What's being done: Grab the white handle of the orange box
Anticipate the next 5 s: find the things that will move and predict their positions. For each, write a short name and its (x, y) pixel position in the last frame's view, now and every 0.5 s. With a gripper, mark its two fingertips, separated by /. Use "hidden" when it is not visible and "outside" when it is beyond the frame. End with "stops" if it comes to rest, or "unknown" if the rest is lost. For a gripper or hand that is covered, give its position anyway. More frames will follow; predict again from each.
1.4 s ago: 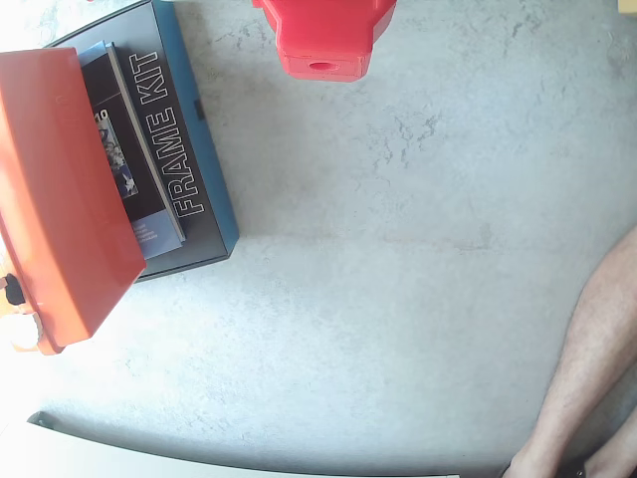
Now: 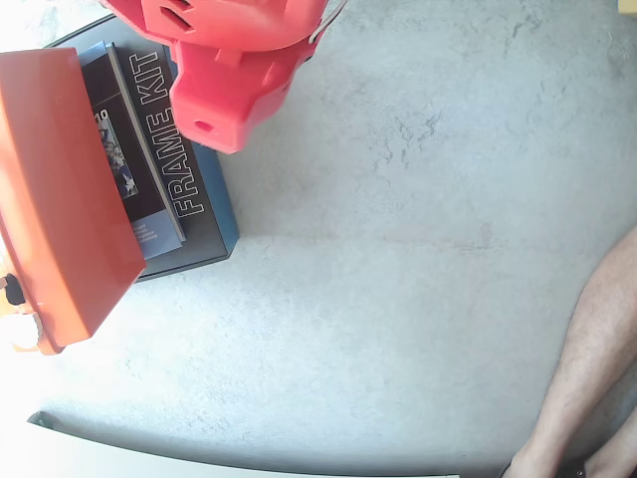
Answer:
red robot gripper: (217, 145)/(226, 130) (128, 166)/(138, 152) (39, 186)/(50, 174) (14, 205)/(27, 194) outside outside outside outside outside outside outside

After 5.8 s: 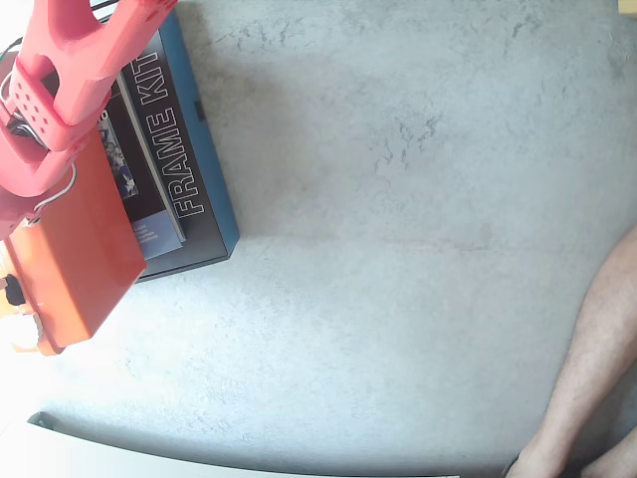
orange box with white handle: (52, 193) (52, 193) (52, 193) (52, 193) (52, 193) (52, 193) (52, 193) (58, 191) (67, 188) (74, 187) (90, 181)
black and blue frame kit box: (111, 154) (111, 154) (111, 154) (111, 154) (111, 154) (111, 154) (112, 154) (120, 150) (131, 145) (138, 144) (138, 147)
stack of books: (98, 159) (98, 159) (98, 159) (98, 159) (98, 159) (98, 159) (98, 159) (105, 157) (115, 154) (121, 154) (121, 157)

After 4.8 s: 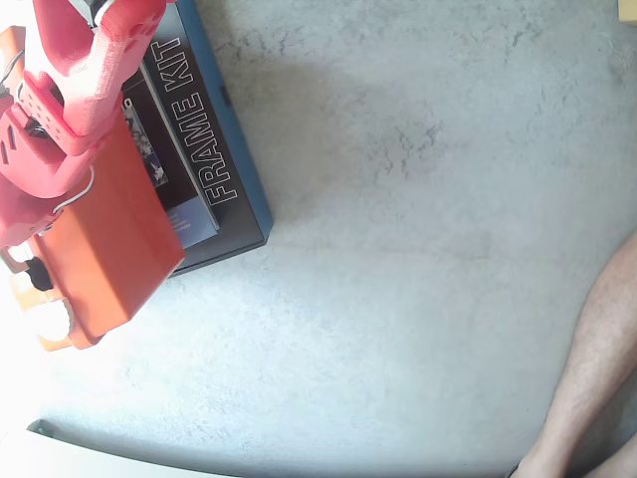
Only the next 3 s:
orange box with white handle: (76, 187) (107, 167) (131, 138) (130, 150) (207, 170) (243, 209) (263, 252)
red robot gripper: outside (23, 245)/(33, 237) (62, 222)/(74, 214) (62, 236)/(74, 228) (61, 270)/(76, 259) (73, 350)/(90, 336) (88, 440)/(108, 423)

